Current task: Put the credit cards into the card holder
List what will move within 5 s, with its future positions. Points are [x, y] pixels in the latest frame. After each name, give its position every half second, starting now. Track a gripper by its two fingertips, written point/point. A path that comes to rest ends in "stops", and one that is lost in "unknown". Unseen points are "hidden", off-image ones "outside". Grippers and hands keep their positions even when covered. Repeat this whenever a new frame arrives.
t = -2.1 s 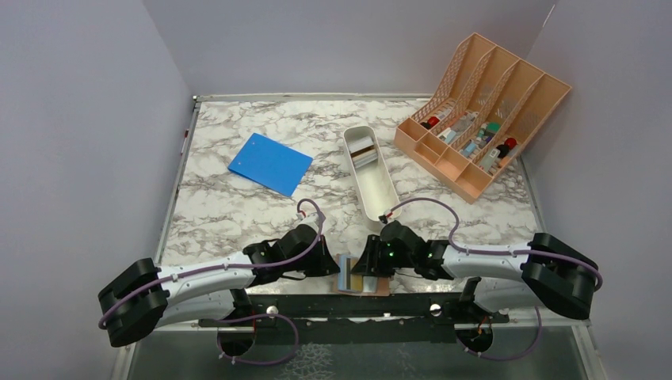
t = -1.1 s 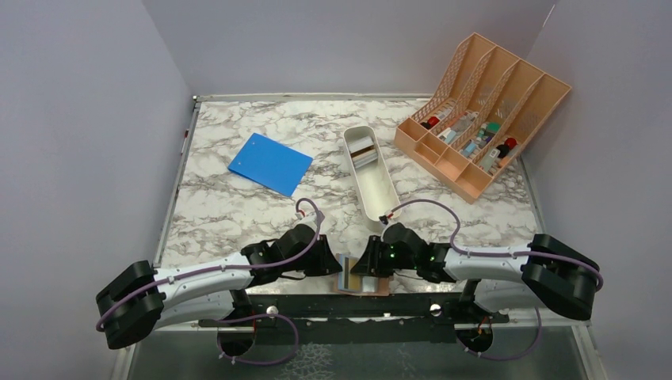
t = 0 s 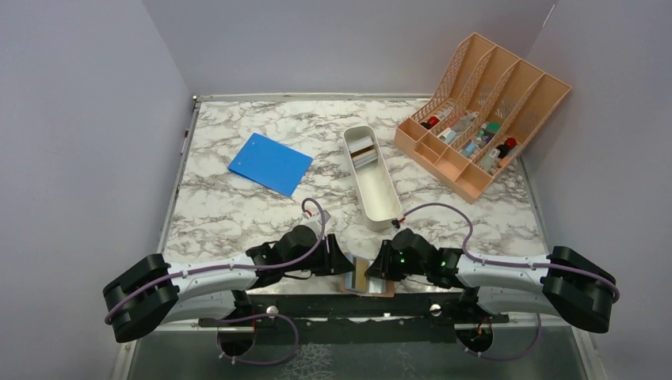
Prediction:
robot's left gripper: [347, 268]/[354, 267] [352, 269]/[353, 269] [355, 268]/[355, 268] [357, 268]/[358, 268] [360, 268]/[361, 268] [359, 268]/[362, 268] [360, 268]/[361, 268] [359, 267]/[359, 267] [352, 265]/[352, 265] stops
robot's right gripper: [366, 273]/[370, 274] [366, 273]/[369, 273] [364, 272]/[367, 273] [364, 272]/[367, 273] [363, 272]/[366, 273] [363, 272]/[366, 273] [363, 272]/[366, 273] [363, 270]/[372, 271] [356, 264]/[367, 266] [354, 265]/[366, 267] [350, 265]/[362, 268]

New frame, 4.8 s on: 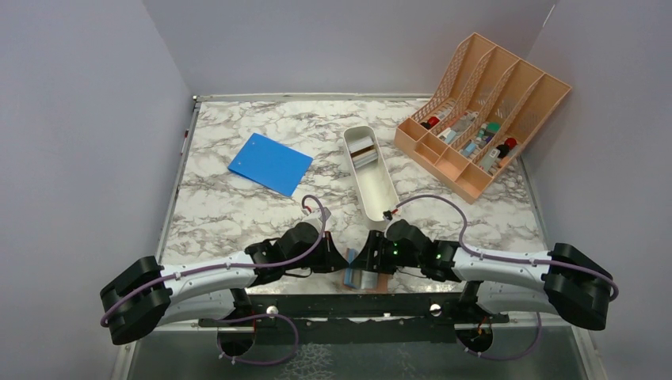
brown card holder with blue sleeves: [366, 272] [366, 272] [365, 272] [364, 271] [363, 271] [362, 271] [361, 271] [361, 270] [358, 270] [355, 268] [353, 267]
robot's left gripper: [348, 264]/[348, 264] [347, 264]/[347, 264] [346, 264]/[346, 264] [346, 264]/[346, 264] [345, 264]/[345, 264] [342, 263]/[342, 263] [338, 263]/[345, 262] [339, 265]/[342, 265] [339, 265]/[339, 265] [336, 263]/[336, 263] [333, 260]/[333, 260]
robot's right gripper: [351, 265]/[363, 267] [349, 265]/[362, 268] [349, 265]/[361, 268] [355, 265]/[364, 267] [364, 267]/[374, 269] [377, 268]/[388, 271] [375, 254]/[387, 255] [358, 232]/[370, 228] [363, 167]/[376, 160] [361, 173]/[368, 157] [362, 172]/[364, 155]

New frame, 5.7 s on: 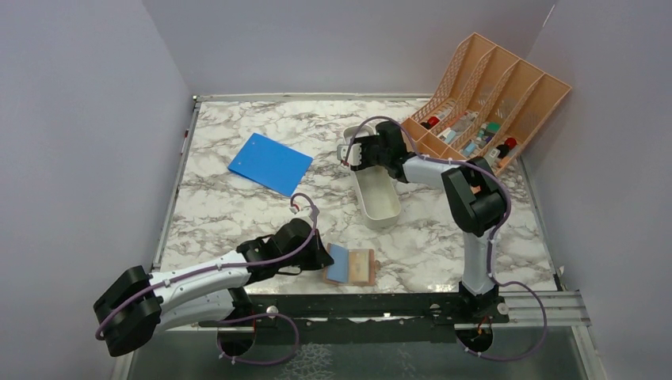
grey credit card with black stripe: hidden hidden hidden hidden hidden hidden [360, 154] [362, 156] [373, 178] [381, 208] [375, 230]
robot's right gripper: [355, 155]/[355, 142] [358, 154]/[358, 143] [359, 152]/[359, 144] [360, 151]/[360, 145] [361, 147]/[361, 143] [362, 150]/[362, 150] [365, 142]/[365, 142] [368, 136]/[368, 136] [382, 150]/[382, 150] [388, 205]/[388, 205] [384, 242]/[384, 242]

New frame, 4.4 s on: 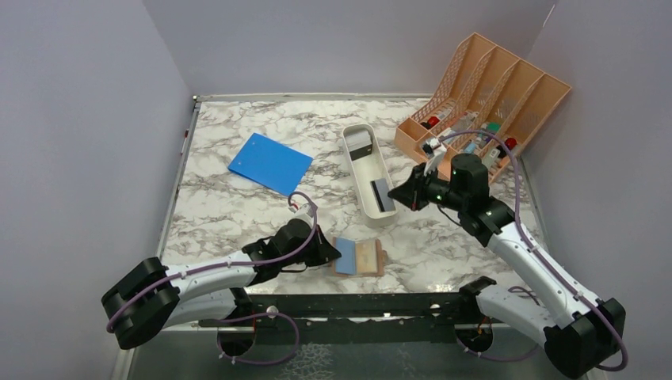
grey credit card with black stripe: [382, 195] [376, 226] [371, 248] [370, 258] [372, 262] [372, 264] [372, 265] [371, 266] stops
robot's left gripper: [339, 253]/[339, 253] [341, 254]/[341, 254] [336, 258]/[340, 257] [343, 262]/[343, 262] [345, 266]/[345, 266] stops
robot's right gripper: [389, 193]/[389, 193] [386, 238]/[386, 238] [376, 247]/[376, 247] [376, 253]/[376, 253] [379, 259]/[379, 259] [380, 260]/[380, 260] [378, 264]/[378, 264] stops

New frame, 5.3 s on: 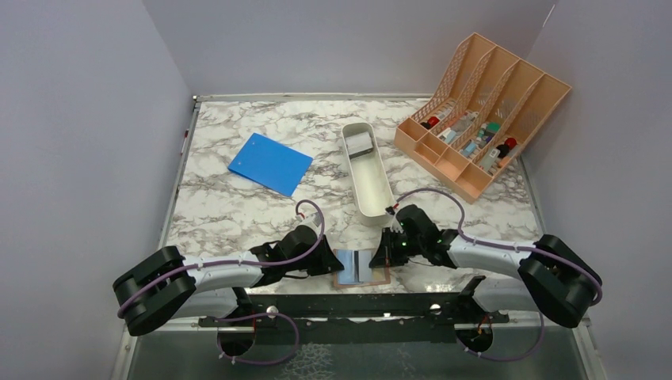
grey credit card with black stripe: [364, 266] [366, 266] [369, 266] [370, 266] [372, 267] [374, 270] [375, 271] [375, 271] [376, 272] [379, 274] [384, 277]
robot's left gripper: [341, 267]/[343, 267] [343, 266]/[344, 266] [345, 263]/[345, 263] [345, 264]/[345, 264] [346, 265]/[346, 265] [350, 268]/[350, 268] [350, 269]/[351, 269] stops
robot's right gripper: [370, 265]/[370, 265] [373, 265]/[373, 265] [377, 265]/[377, 265] [375, 266]/[375, 266] [375, 265]/[375, 265] [380, 269]/[380, 269] stops

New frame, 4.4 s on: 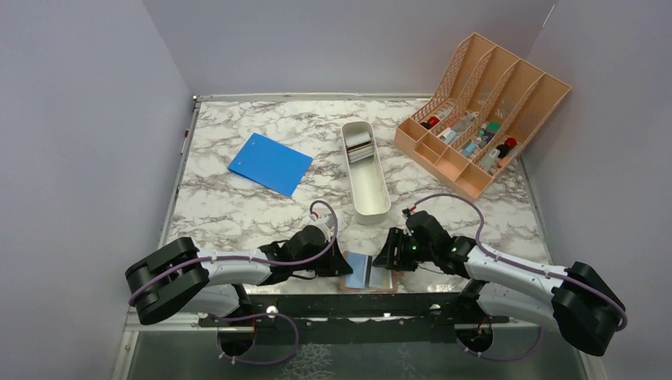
brown card holder with blue sleeves: [370, 272] [372, 273] [374, 274] [370, 272] [357, 268] [353, 267] stops
gold credit card: hidden hidden [387, 273] [382, 271] [368, 266] hidden hidden hidden hidden hidden hidden
grey credit card with black stripe: [378, 273] [383, 276] [389, 279] [386, 278] [373, 273] [369, 273] [368, 274] [367, 276] [366, 277] [370, 279] [359, 272]
robot's left gripper: [351, 270]/[352, 270] [353, 272]/[354, 272] [355, 273]/[356, 273] [354, 272]/[354, 272] [341, 266]/[342, 266] [330, 265]/[330, 265] stops
robot's right gripper: [374, 263]/[386, 266] [372, 264]/[381, 268] [373, 261]/[380, 264] [367, 257]/[379, 253] [358, 251]/[366, 241] [360, 264]/[361, 248] [362, 282]/[358, 265] [356, 283]/[352, 265] [350, 278]/[349, 272] [353, 276]/[353, 276] [344, 263]/[344, 263]

